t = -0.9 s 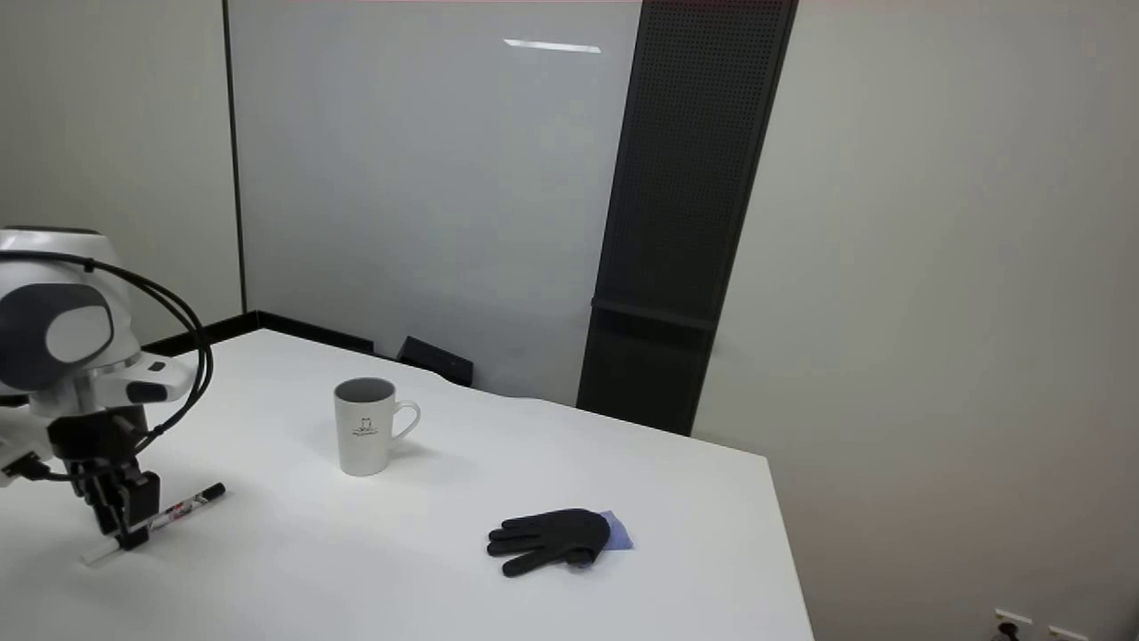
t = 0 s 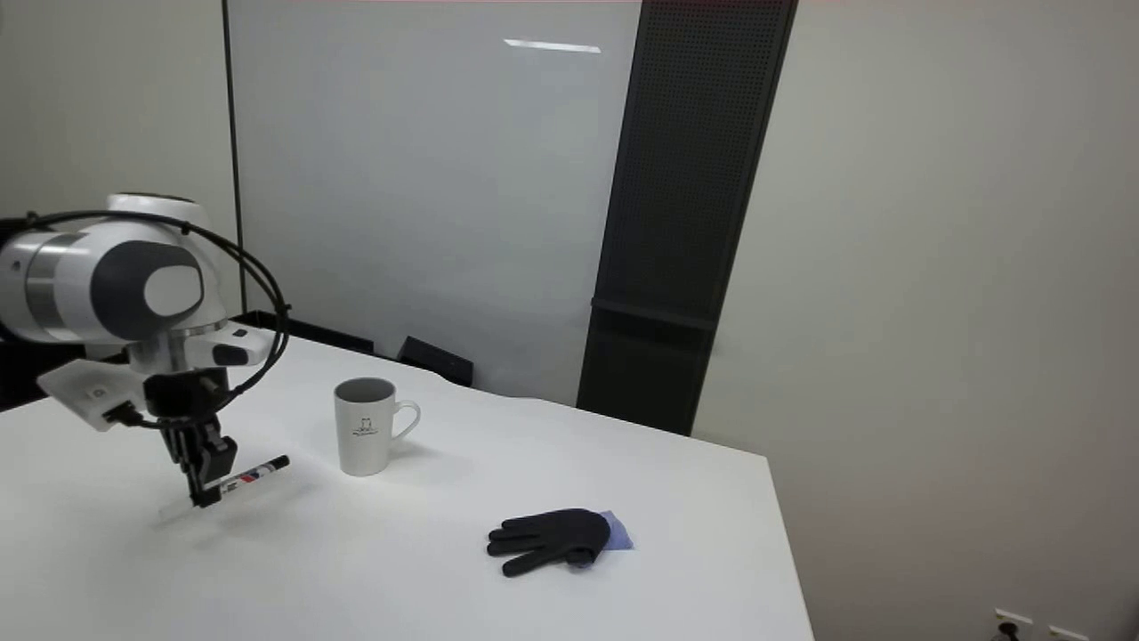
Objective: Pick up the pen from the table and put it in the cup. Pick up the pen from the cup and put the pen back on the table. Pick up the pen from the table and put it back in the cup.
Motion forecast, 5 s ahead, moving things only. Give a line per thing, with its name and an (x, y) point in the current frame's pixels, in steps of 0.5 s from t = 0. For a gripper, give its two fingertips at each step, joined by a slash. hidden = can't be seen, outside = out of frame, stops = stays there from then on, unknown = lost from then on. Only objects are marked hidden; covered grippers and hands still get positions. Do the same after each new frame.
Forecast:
white marker pen with black cap: (224, 486) (229, 452) (236, 415) (261, 371) (288, 353) (309, 356) (329, 360) (341, 377) (349, 399) (357, 421) (358, 422)
gripper: (212, 502)/(202, 494) (236, 464)/(229, 455) (212, 423)/(212, 414) (240, 372)/(245, 363) (264, 349)/(272, 340) (290, 357)/(300, 348) (309, 358)/(319, 350) (324, 365)/(335, 357) (329, 378)/(342, 370) (312, 367)/(338, 345) (295, 337)/(309, 302)

